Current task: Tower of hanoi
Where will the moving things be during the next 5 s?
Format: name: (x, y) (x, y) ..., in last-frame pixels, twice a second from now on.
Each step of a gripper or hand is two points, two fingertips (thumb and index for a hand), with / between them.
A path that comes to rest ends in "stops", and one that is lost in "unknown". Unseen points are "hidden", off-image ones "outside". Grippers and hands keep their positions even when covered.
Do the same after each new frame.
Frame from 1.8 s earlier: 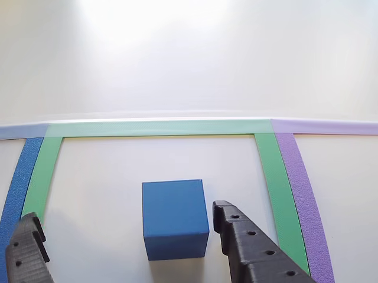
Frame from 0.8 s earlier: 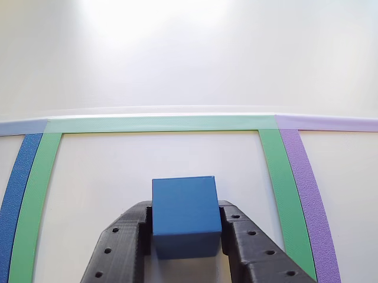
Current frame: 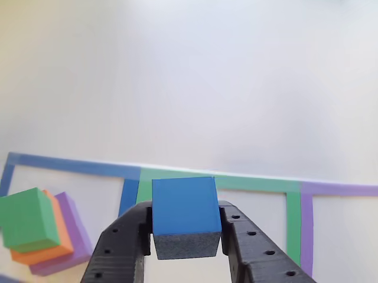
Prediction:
blue cube: (186, 217) (186, 217) (186, 217) (186, 217) (186, 217) (186, 217) (186, 217) (185, 222) (185, 264) (167, 223) (145, 159)
green block: (27, 221) (119, 85) (164, 93) (172, 170) (180, 247) (180, 250) (173, 237) (171, 238) (172, 273) (158, 230) (140, 165)
orange block: (38, 229) (118, 93) (160, 100) (166, 183) (173, 265) (174, 271) (166, 254) (164, 254) (164, 277) (152, 232) (136, 170)
purple block: (57, 235) (128, 98) (167, 107) (177, 187) (187, 266) (186, 280) (181, 269) (180, 270) hidden hidden hidden
black robot gripper: (149, 203)/(221, 203) (149, 203)/(221, 203) (149, 203)/(221, 203) (149, 203)/(221, 203) (149, 203)/(221, 203) (149, 203)/(221, 203) (148, 203)/(220, 203) (97, 205)/(220, 203) (66, 208)/(218, 203) (103, 207)/(218, 203) (155, 206)/(218, 203)

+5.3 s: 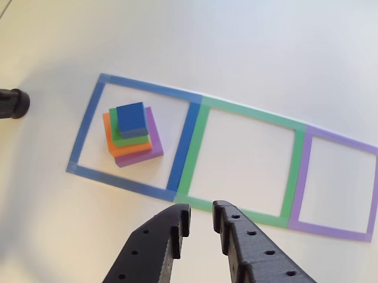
blue cube: (132, 120) (100, 162) (67, 204) (34, 246) (45, 274) hidden (81, 282) stops
green block: (129, 126) (105, 167) (80, 207) (56, 248) (88, 275) (112, 282) (102, 282) stops
orange block: (127, 132) (109, 171) (92, 210) (74, 248) (113, 272) (138, 280) (124, 277) stops
purple block: (135, 137) (122, 172) (109, 207) (96, 241) (135, 263) (161, 274) (147, 271) stops
black robot gripper: (187, 206)/(218, 203) (187, 206)/(218, 203) (187, 206)/(218, 203) (188, 206)/(218, 203) (188, 206)/(218, 203) (188, 206)/(218, 203) (182, 205)/(218, 203) (175, 205)/(218, 203) (187, 206)/(218, 203) stops

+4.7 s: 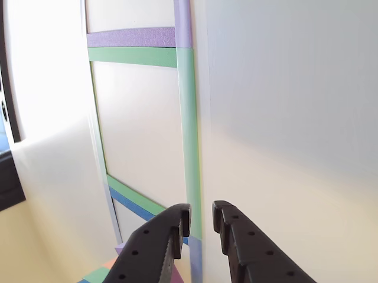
human hand: outside outside outside outside outside outside outside (110, 232)/(77, 272) (96, 244)/(68, 273) (89, 267)/(66, 282) (101, 258)/(81, 279)

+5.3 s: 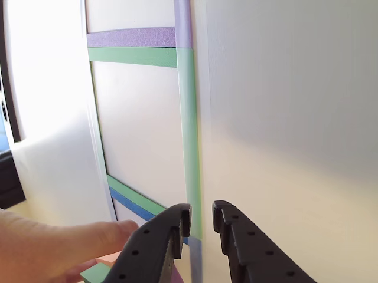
green block: (102, 280) (63, 281) hidden hidden hidden hidden hidden hidden hidden hidden hidden
orange block: (122, 271) (95, 281) hidden hidden hidden hidden hidden hidden hidden hidden hidden
purple block: (149, 271) (125, 275) hidden hidden hidden hidden hidden hidden hidden hidden hidden
human hand: (136, 227)/(109, 274) (115, 243)/(106, 282) (81, 125)/(87, 179) (91, 36)/(93, 56) (94, 0)/(92, 10) (64, 0)/(63, 16) (24, 1)/(26, 22) outside outside outside outside

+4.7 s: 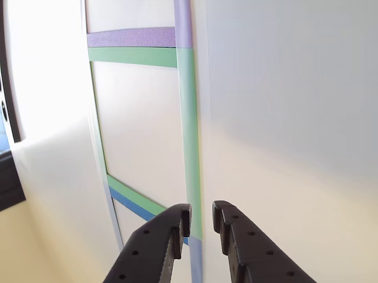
blue cube: hidden hidden hidden hidden hidden hidden hidden hidden (262, 49) (287, 105) (244, 110)
green block: hidden hidden hidden hidden hidden hidden hidden hidden (273, 63) (285, 118) (238, 121)
orange block: hidden hidden hidden hidden hidden hidden hidden hidden (284, 72) (285, 127) (234, 130)
purple block: hidden hidden hidden hidden hidden hidden hidden hidden (291, 81) (284, 134) (230, 138)

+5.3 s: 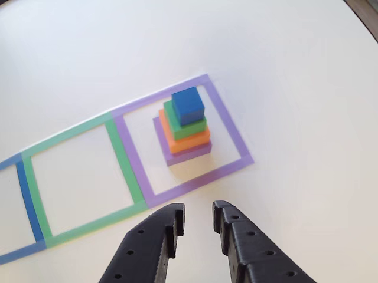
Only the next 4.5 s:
blue cube: (188, 106) (138, 115) (156, 143) (147, 155) (129, 163) (121, 183) (127, 216) (136, 225) (158, 226) (176, 223)
green block: (185, 119) (137, 129) (154, 163) (147, 179) (130, 190) (123, 211) (128, 244) (136, 252) (156, 253) (172, 250)
orange block: (184, 128) (141, 141) (157, 179) (151, 198) (135, 211) (129, 233) (134, 266) (142, 274) (159, 275) (174, 273)
purple block: (182, 136) (142, 152) (157, 195) (151, 216) (137, 229) (131, 252) (135, 280) (143, 282) (159, 282) (173, 282)
black robot gripper: (181, 205)/(218, 203) (103, 205)/(218, 203) (19, 219)/(218, 203) (2, 224)/(218, 203) (1, 226)/(218, 203) (2, 225)/(218, 203) (8, 222)/(218, 203) (20, 218)/(218, 203) (39, 213)/(218, 203) (68, 208)/(218, 203)

